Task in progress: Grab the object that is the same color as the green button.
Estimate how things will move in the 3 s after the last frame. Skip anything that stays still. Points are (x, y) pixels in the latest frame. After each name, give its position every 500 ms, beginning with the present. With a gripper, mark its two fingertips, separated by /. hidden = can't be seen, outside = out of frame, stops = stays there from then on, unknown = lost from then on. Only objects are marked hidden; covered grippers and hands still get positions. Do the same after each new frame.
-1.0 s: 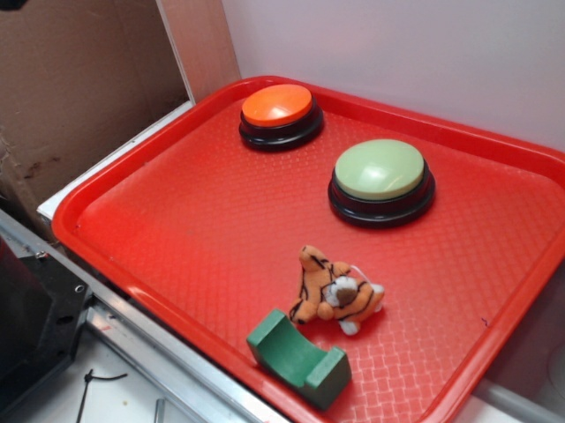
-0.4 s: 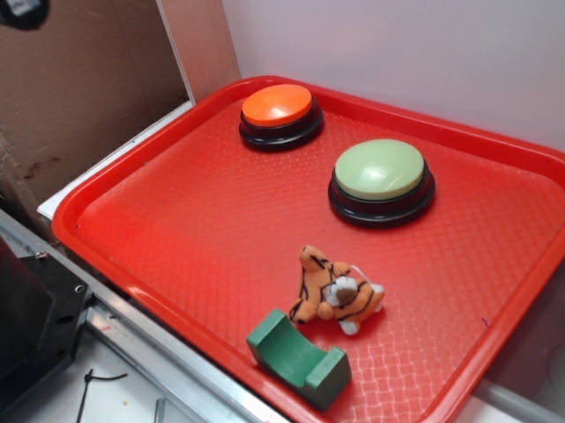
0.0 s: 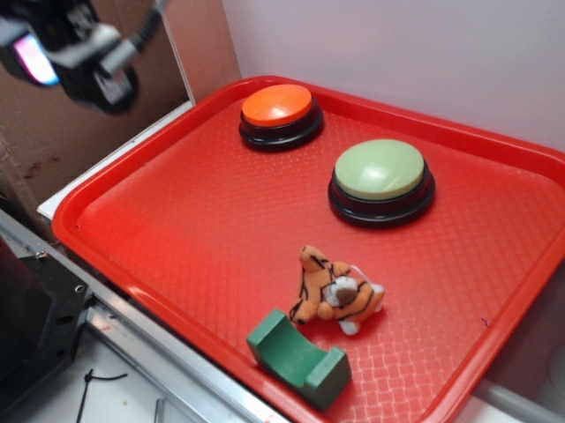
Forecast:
green arch block: (298, 359) (298, 359) (299, 358) (301, 357) (282, 308) (233, 188) (184, 68)
robot's right gripper: (61, 86)/(116, 102) (183, 235)/(237, 262) (235, 302)/(292, 341) (267, 328)/(312, 359) (278, 330)/(305, 348) (253, 230)/(280, 241) (160, 63)/(189, 62)

